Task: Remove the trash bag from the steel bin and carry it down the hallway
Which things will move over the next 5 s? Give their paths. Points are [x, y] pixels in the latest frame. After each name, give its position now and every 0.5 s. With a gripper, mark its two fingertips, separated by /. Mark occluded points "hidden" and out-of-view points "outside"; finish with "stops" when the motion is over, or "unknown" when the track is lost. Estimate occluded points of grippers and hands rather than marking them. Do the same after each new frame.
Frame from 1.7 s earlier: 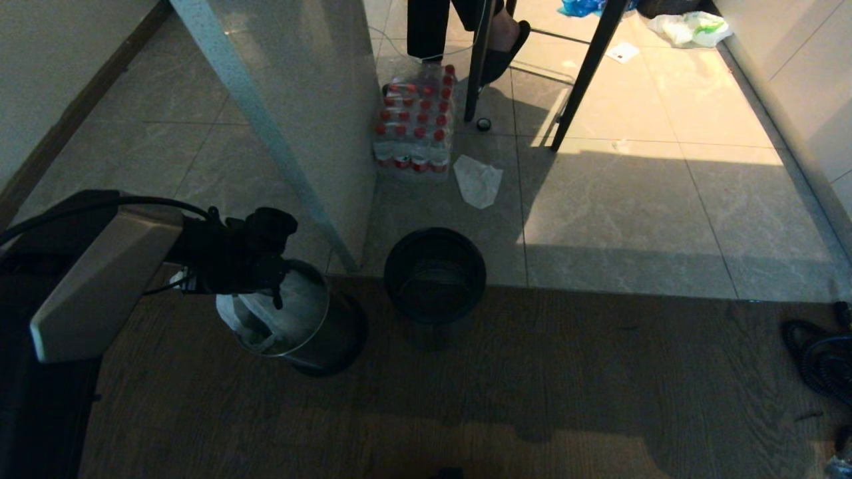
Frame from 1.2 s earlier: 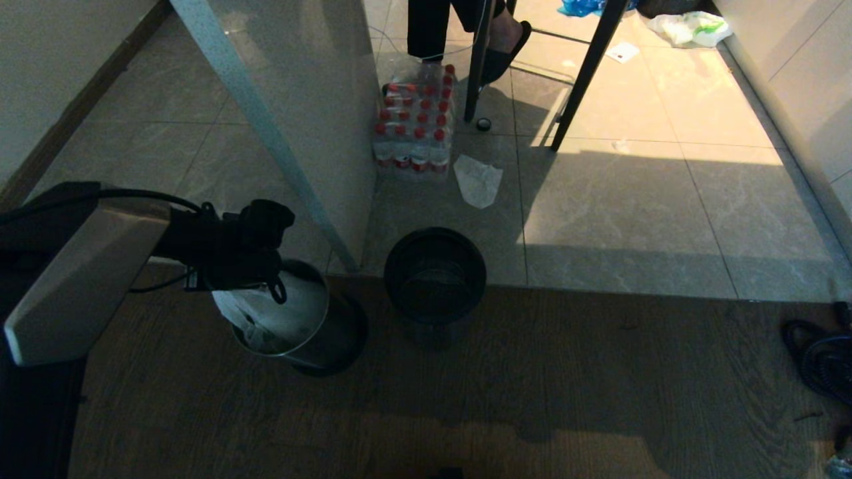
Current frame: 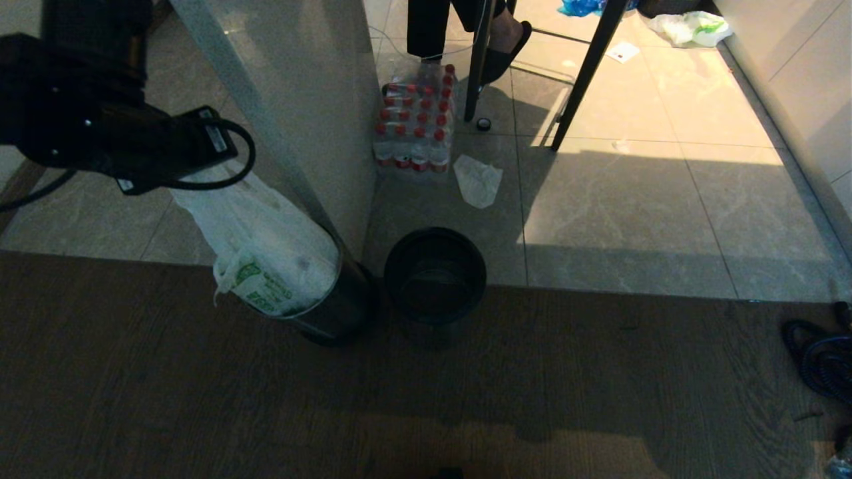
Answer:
white plastic trash bag with green print: [260, 243] [243, 229] [203, 215] [134, 243] [87, 343] [114, 450] [130, 468] [174, 471] [178, 465] [212, 468] [198, 473]
steel bin: [309, 287] [324, 306] [328, 313] [328, 313] [328, 313] [328, 313] [328, 313] [328, 313] [328, 313] [330, 317] [334, 331]
robot's left gripper: [205, 147]/[209, 145] [172, 108]/[176, 107] [108, 80]/[113, 79] outside outside outside outside outside outside stops

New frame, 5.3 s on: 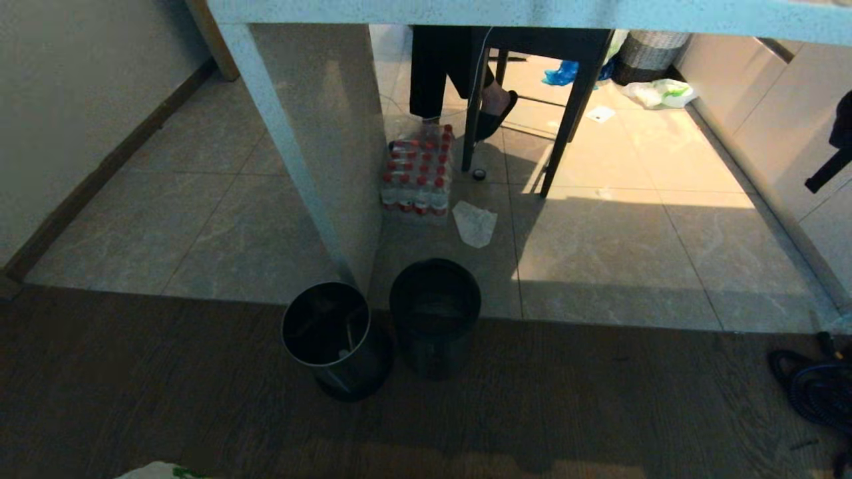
steel bin: [337, 341] [341, 359] [345, 378] [348, 397] [350, 412] [350, 414] [350, 414] [350, 414] [350, 414] [371, 413] [403, 412]

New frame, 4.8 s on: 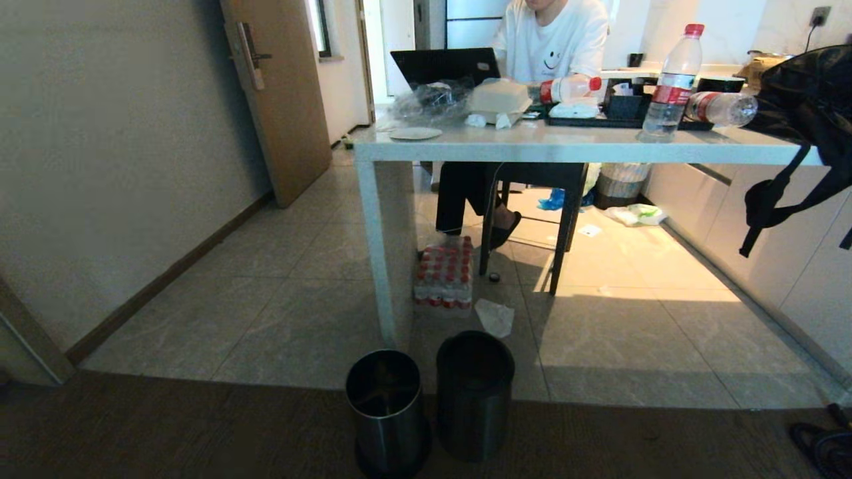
steel bin: [389, 412] [424, 411] [461, 411] [498, 410] [535, 410] [572, 409] [608, 408] [642, 407] [670, 408] [682, 423] [697, 441]

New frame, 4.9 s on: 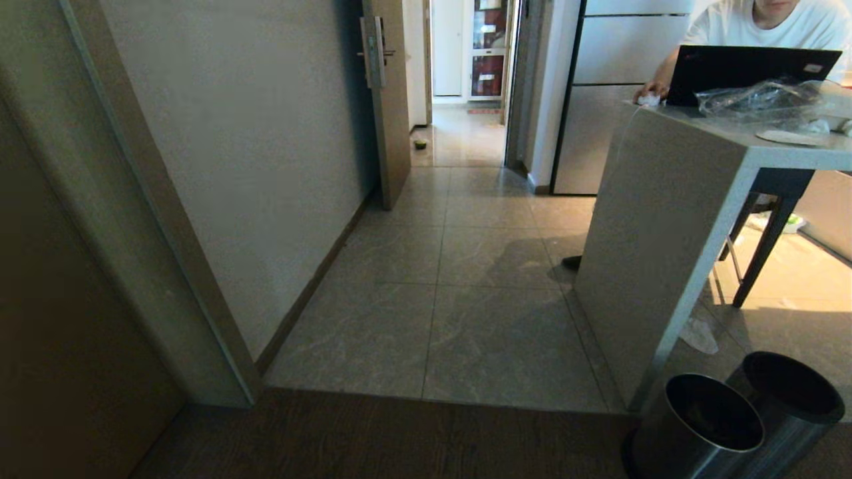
steel bin: [692, 436] [727, 468] [762, 475] hidden hidden hidden hidden hidden hidden hidden hidden

